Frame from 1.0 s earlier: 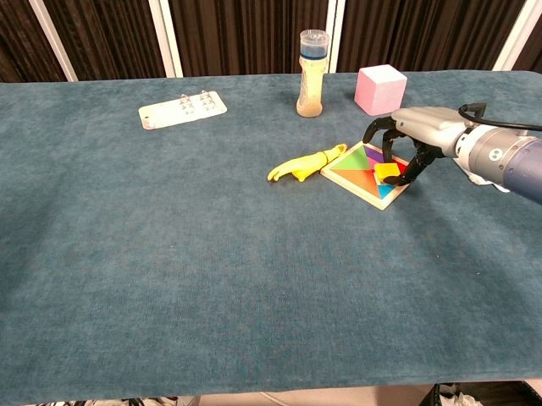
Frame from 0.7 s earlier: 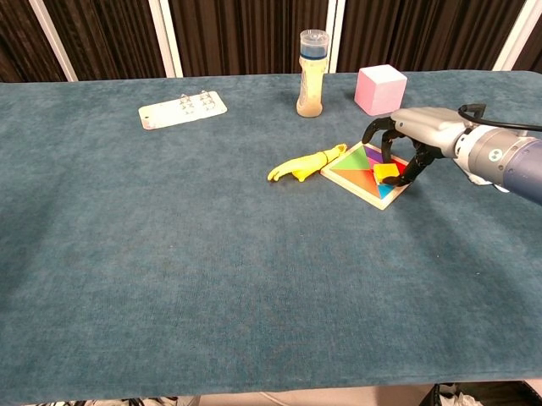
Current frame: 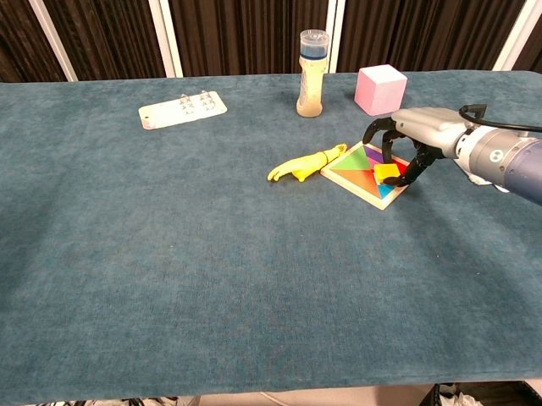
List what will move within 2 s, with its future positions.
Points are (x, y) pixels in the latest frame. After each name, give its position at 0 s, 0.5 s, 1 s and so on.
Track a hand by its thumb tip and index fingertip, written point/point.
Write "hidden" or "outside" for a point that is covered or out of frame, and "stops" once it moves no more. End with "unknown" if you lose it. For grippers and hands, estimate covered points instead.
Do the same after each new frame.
five-fingered robot hand: (385, 181)/(388, 162) (384, 182)/(386, 164) (386, 182)/(385, 165) (390, 160)/(380, 132) outside

